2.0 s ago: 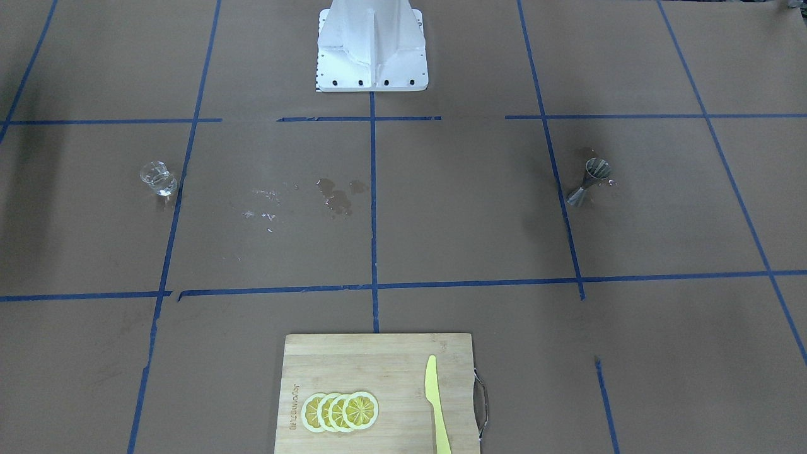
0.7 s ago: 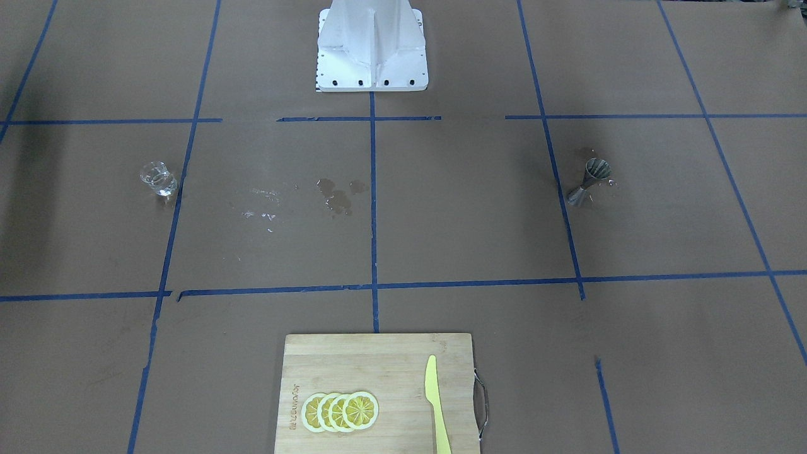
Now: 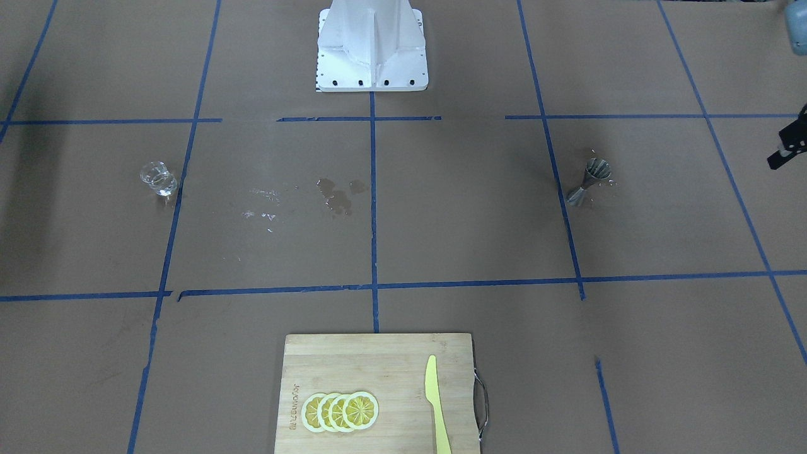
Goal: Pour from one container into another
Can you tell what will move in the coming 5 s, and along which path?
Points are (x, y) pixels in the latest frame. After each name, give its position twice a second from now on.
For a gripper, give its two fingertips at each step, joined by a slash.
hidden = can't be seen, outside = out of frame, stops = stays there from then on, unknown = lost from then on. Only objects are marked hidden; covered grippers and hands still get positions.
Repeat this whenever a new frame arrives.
robot's left gripper: outside/(776, 165) (736, 180)/(689, 172) (688, 151)/(640, 143) (648, 149)/(603, 143) (632, 143)/(587, 143) (628, 146)/(586, 148) (628, 149)/(587, 151) (617, 158)/(576, 160) (609, 168)/(569, 171) (610, 176)/(571, 179) (611, 180)/(576, 183)

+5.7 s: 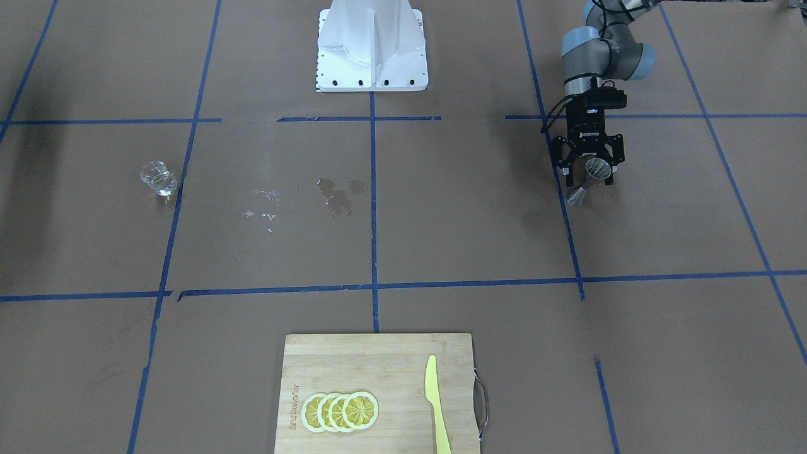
steel double jigger: (589, 182) (589, 182) (589, 182) (589, 181) (590, 181) (588, 179) (580, 171) (552, 170) (511, 165) (476, 165) (444, 169)
robot's left gripper: (608, 186)/(571, 187) (611, 190)/(574, 191) (607, 193)/(576, 194) (598, 196)/(577, 196) (595, 198)/(580, 198) (592, 195)/(582, 195) (582, 189)/(571, 187) (553, 190)/(543, 189) (513, 186)/(502, 183) (473, 185)/(462, 181) (432, 186)/(421, 181)
robot's right gripper: outside outside outside outside outside outside outside outside outside outside (59, 179)/(10, 203)

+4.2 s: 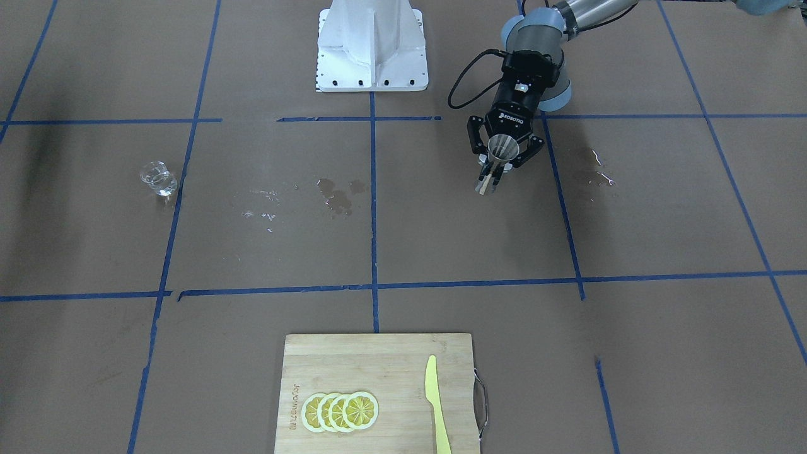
steel double jigger: (496, 163) (464, 167) (431, 171) (414, 175) (412, 178) (410, 182) stops
robot's left gripper: (495, 184)/(483, 180) (457, 187)/(446, 182) (422, 189)/(412, 184) (412, 198)/(403, 193) (407, 202)/(398, 196) stops
robot's right gripper: outside (18, 186)/outside (92, 172)/(45, 193) (152, 163)/(105, 176) (177, 154)/(128, 162) (179, 151)/(133, 156) (174, 160)/(130, 163) (184, 167)/(140, 169) (190, 168)/(147, 171) (191, 176)/(148, 178) (188, 182)/(145, 183)

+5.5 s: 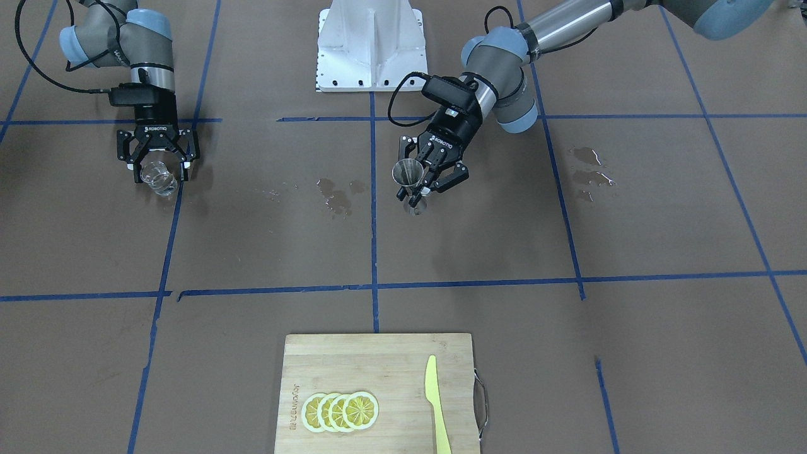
steel double jigger: (410, 185) (410, 185) (411, 185) (411, 185) (411, 185) (409, 183) (403, 175) (396, 167) (390, 161) (386, 156) (382, 153)
small clear glass cup: (159, 180) (161, 180) (164, 179) (169, 175) (178, 166) (196, 154) (243, 136) (290, 117) (323, 108) (338, 111) (350, 112)
robot's left gripper: (410, 206)/(401, 201) (411, 207)/(401, 201) (411, 207)/(401, 201) (411, 207)/(402, 201) (411, 207)/(401, 201) (410, 206)/(401, 201) (398, 198)/(389, 192) (390, 187)/(382, 180) (384, 178)/(377, 171) (379, 173)/(372, 166) (378, 173)/(371, 166)
robot's right gripper: (185, 184)/(143, 185) (184, 186)/(143, 187) (183, 188)/(144, 189) (184, 193)/(161, 194) (190, 189)/(165, 190) (209, 168)/(182, 172) (256, 152)/(229, 158) (312, 132)/(284, 139) (346, 124)/(318, 130) (361, 131)/(331, 136) (368, 129)/(338, 133)

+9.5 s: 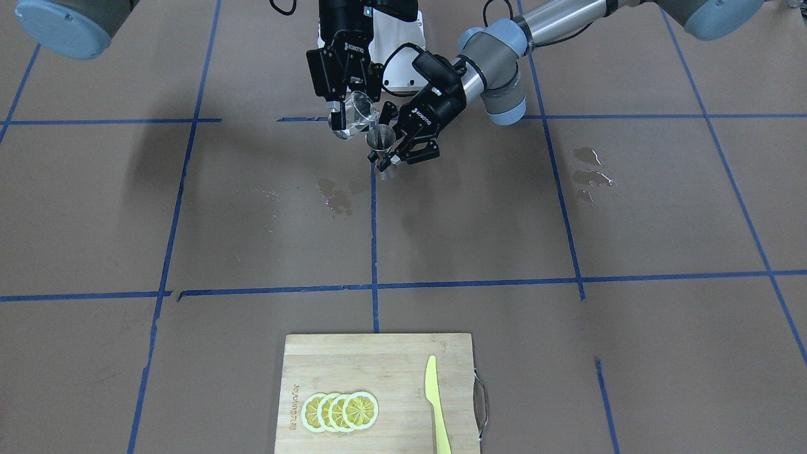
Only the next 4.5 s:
small clear glass cup: (356, 116) (357, 116) (358, 115) (359, 115) (359, 113) (360, 113) (361, 112) (360, 113) (351, 110) (340, 105)
robot's right gripper: (362, 134)/(341, 133) (361, 136)/(342, 135) (364, 133)/(345, 131) (364, 132)/(347, 130) (364, 132)/(347, 130) (364, 132)/(349, 130) (363, 132)/(350, 129) (365, 131)/(350, 129) (373, 130)/(349, 129) (358, 124)/(326, 126)

